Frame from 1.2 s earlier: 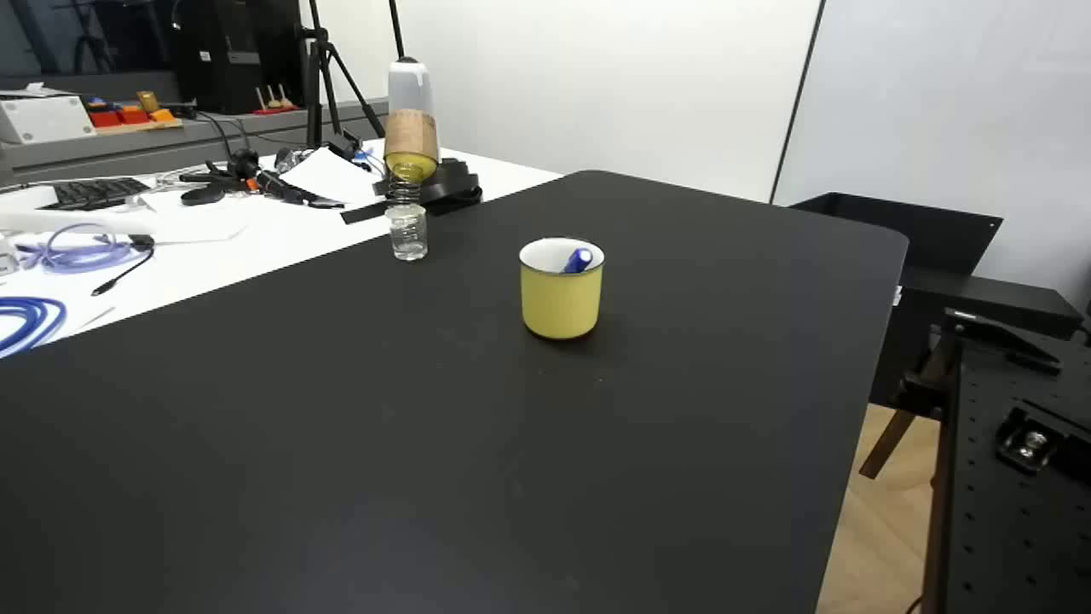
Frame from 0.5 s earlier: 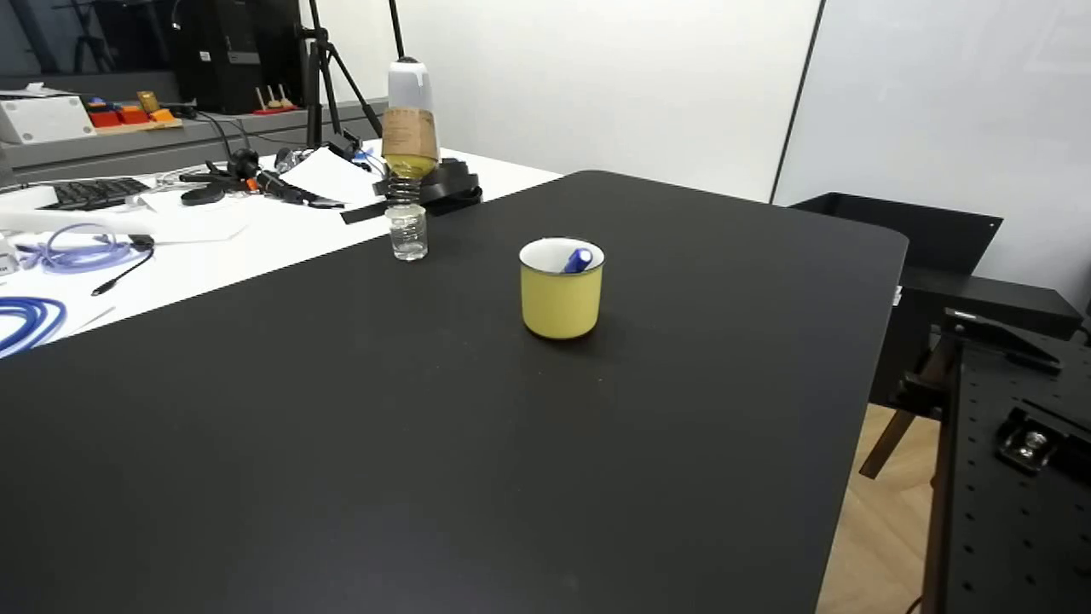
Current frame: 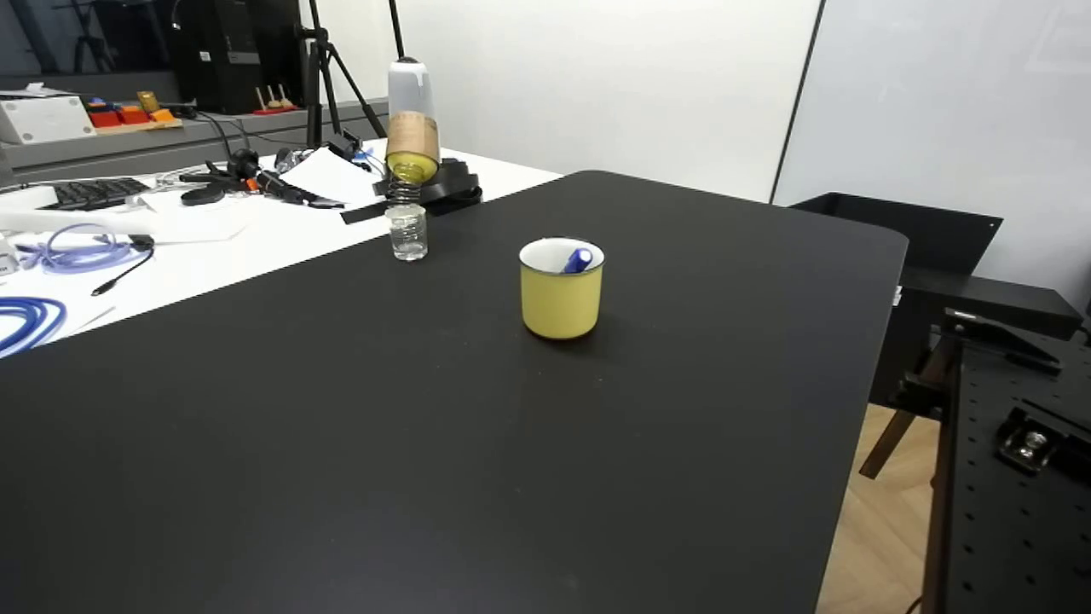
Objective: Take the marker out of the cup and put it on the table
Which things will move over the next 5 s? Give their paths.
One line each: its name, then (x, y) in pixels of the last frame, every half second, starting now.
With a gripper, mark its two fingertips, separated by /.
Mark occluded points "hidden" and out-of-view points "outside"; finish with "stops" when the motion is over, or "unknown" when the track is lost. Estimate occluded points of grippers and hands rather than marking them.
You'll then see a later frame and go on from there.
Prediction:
blue marker: (564, 285) (564, 285) (564, 285) (564, 285) (564, 285) (564, 285) (564, 285) (565, 283) (566, 273) (558, 224) (514, 193)
gripper: outside (713, 25)/(680, 75) (666, 122)/(638, 177) (657, 157)/(631, 213) (642, 191)/(610, 252) (614, 206)/(576, 265) (599, 234)/(570, 280) (584, 264)/(572, 281) (584, 253)/(575, 265) (584, 203)/(575, 216) (543, 156)/(534, 171)

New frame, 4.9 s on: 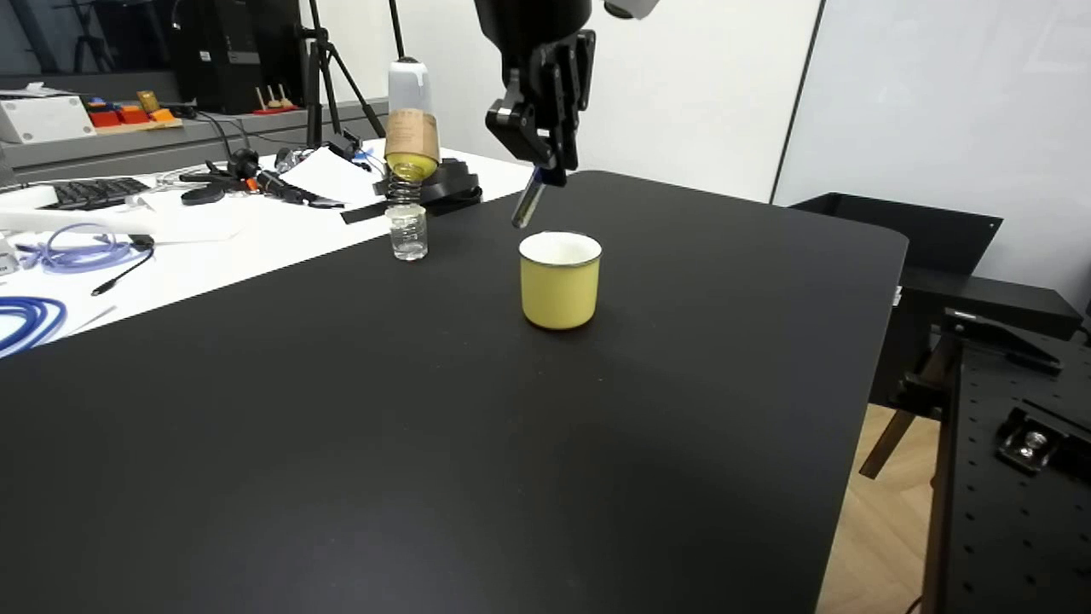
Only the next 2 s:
blue marker: (537, 193) (452, 194) (468, 242) (492, 293) (515, 345)
gripper: (562, 169)/(552, 182) (482, 162)/(475, 179) (475, 233)/(471, 250) (510, 284)/(509, 302) (547, 312)/(545, 358)

